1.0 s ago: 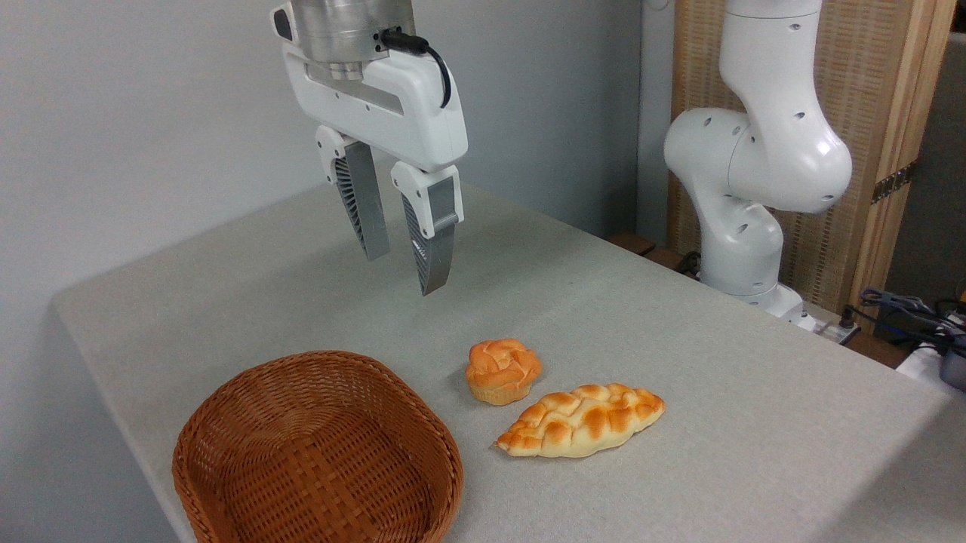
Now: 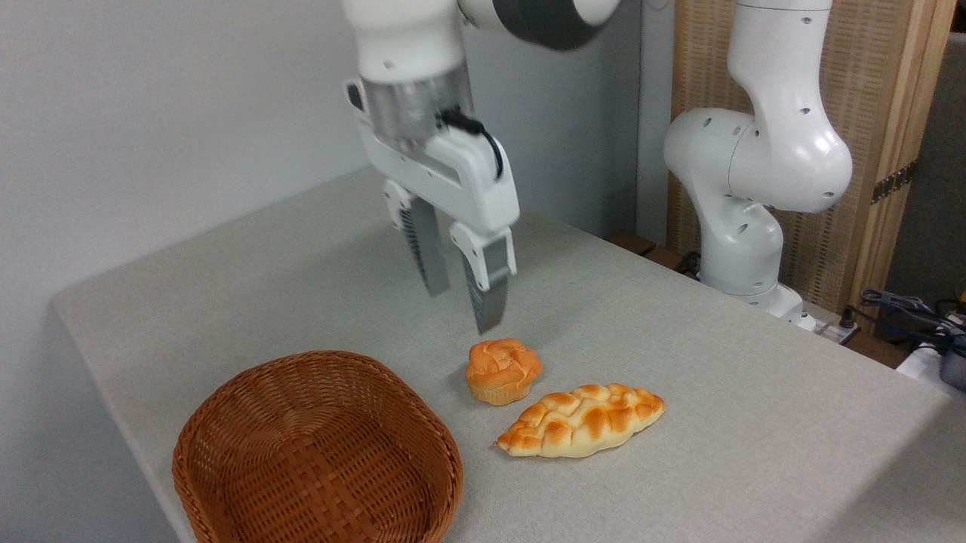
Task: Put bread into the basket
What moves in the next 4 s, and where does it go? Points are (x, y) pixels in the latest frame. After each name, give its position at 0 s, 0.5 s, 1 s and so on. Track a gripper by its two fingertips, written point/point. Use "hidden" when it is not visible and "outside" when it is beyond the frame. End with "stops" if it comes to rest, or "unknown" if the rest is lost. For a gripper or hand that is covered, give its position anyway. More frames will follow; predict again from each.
round orange bread roll: (503, 371) (504, 370) (477, 352) (442, 331) (403, 326) (341, 388) (315, 419) (320, 428) (320, 428)
robot gripper: (491, 329)/(438, 293) (507, 374)/(470, 340) (480, 363)/(453, 334) (442, 337)/(423, 314) (400, 330)/(387, 311) (337, 394)/(332, 371) (312, 428)/(302, 383) (364, 347)/(323, 303) (444, 297)/(391, 261)

